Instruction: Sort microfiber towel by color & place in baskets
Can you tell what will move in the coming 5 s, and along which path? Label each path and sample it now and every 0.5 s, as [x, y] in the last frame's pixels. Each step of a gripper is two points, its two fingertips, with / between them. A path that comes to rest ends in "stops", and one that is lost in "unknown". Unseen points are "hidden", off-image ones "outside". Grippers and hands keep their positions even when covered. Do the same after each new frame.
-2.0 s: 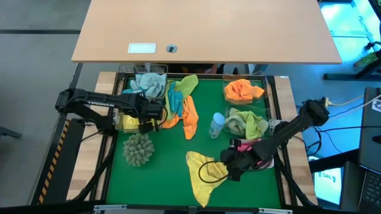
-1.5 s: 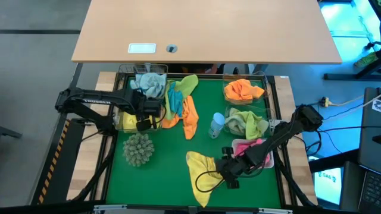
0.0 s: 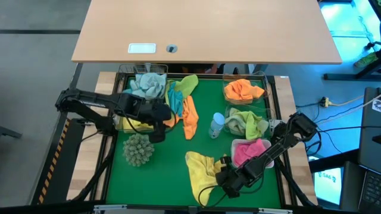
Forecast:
yellow microfiber towel: [205, 174] [204, 173] [201, 168] [200, 161] [201, 159] [201, 157] [193, 152] [177, 130] [158, 118] [145, 113] [141, 115]
robot's left gripper: [169, 121]/[169, 127] [170, 126]/[170, 133] [175, 132]/[175, 139] [190, 147]/[189, 154] [199, 150]/[197, 158] [200, 153]/[199, 155] [194, 146]/[194, 146] [174, 120]/[174, 121] [141, 96]/[142, 96] [138, 110]/[138, 110] [132, 125]/[133, 125]
robot's right gripper: [220, 180]/[219, 175] [219, 178]/[219, 177] [212, 164]/[212, 164] [209, 158]/[209, 158] [203, 152]/[203, 152] [201, 149]/[201, 148] [200, 150]/[200, 146] [202, 152]/[201, 142] [207, 150]/[207, 142] stops

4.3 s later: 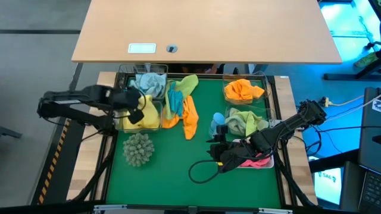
yellow microfiber towel: [146, 112] [142, 114] stops
robot's left gripper: [139, 102]/[139, 102] [134, 123]/[134, 123] [132, 124]/[133, 126] [136, 122]/[138, 124] [134, 120]/[137, 124] [163, 109]/[165, 114] [178, 101]/[180, 106] [176, 97]/[179, 101] [180, 98]/[183, 102] [178, 100]/[180, 104] [178, 102]/[179, 104]
robot's right gripper: [207, 150]/[207, 141] [207, 150]/[207, 141] [207, 150]/[207, 141] [208, 153]/[207, 144] [208, 153]/[208, 145] [217, 146]/[217, 137] [226, 133]/[227, 124] [235, 115]/[237, 106] [241, 102]/[245, 95] [237, 110]/[241, 103] [234, 111]/[237, 105]

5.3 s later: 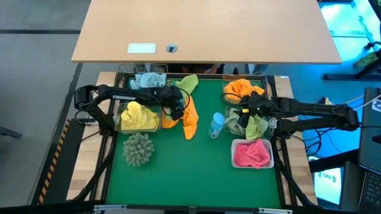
teal microfiber towel: [176, 100] [187, 92] [191, 82] [164, 65] [148, 74] [142, 80] [139, 85] [136, 87] stops
robot's left gripper: [180, 103]/[180, 103] [192, 92]/[192, 92] [190, 62]/[190, 62] [164, 42]/[164, 42] [143, 52]/[143, 52] [141, 70]/[141, 70] [132, 87]/[132, 87] [128, 87]/[130, 89] [130, 81]/[134, 84] [140, 68]/[143, 72] [174, 86]/[176, 91]

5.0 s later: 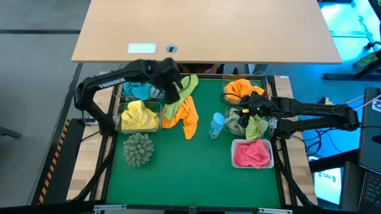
orange microfiber towel: [184, 117] [184, 117] [184, 117] [184, 117] [184, 117] [184, 117] [183, 117] [182, 116] [181, 111] [197, 111] [194, 104]
robot's left gripper: [174, 86]/[176, 91] [185, 113]/[185, 118] [190, 124]/[190, 129] [189, 123]/[189, 128] [186, 127]/[186, 131] [188, 128]/[188, 132] [188, 130]/[188, 130] [187, 125]/[187, 125] [189, 106]/[189, 106] [195, 84]/[195, 84] [197, 82]/[197, 82]
robot's right gripper: [234, 111]/[237, 106] [234, 111]/[237, 106] [234, 111]/[237, 106] [234, 111]/[237, 106] [234, 112]/[237, 106] [234, 112]/[237, 106] [234, 112]/[237, 106] [234, 112]/[237, 106] [230, 103]/[233, 97] [221, 94]/[223, 87] [204, 102]/[204, 94]

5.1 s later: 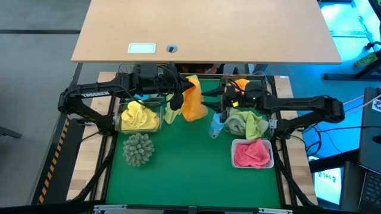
orange microfiber towel: [193, 102] [193, 104] [196, 107] [198, 106] [207, 96] [224, 82] [240, 68] [246, 75] [241, 85] [242, 90] [242, 92]
robot's left gripper: [197, 83]/[197, 83] [197, 84]/[197, 84] [198, 88]/[198, 88] [199, 89]/[199, 89] [198, 83]/[199, 87] [193, 88]/[194, 93] stops
robot's right gripper: [202, 102]/[202, 94] [198, 97]/[199, 90] [199, 94]/[201, 86] [199, 91]/[200, 91] [201, 75]/[201, 75] [224, 45]/[224, 45] [250, 35]/[250, 35] [249, 46]/[250, 46] [238, 68]/[238, 68] [240, 79]/[240, 79] [244, 90]/[244, 90]

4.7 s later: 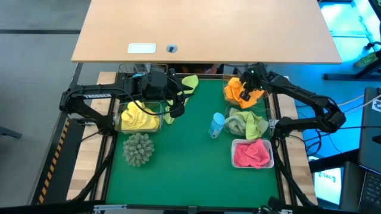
robot's right gripper: [243, 84]/[243, 84] [245, 90]/[245, 90] [247, 88]/[250, 83] [252, 93]/[256, 88] [254, 97]/[258, 94] [250, 103]/[255, 100] [247, 98]/[248, 97] [245, 78]/[246, 78] [243, 84]/[244, 84] [243, 86]/[243, 86] [242, 87]/[247, 84]

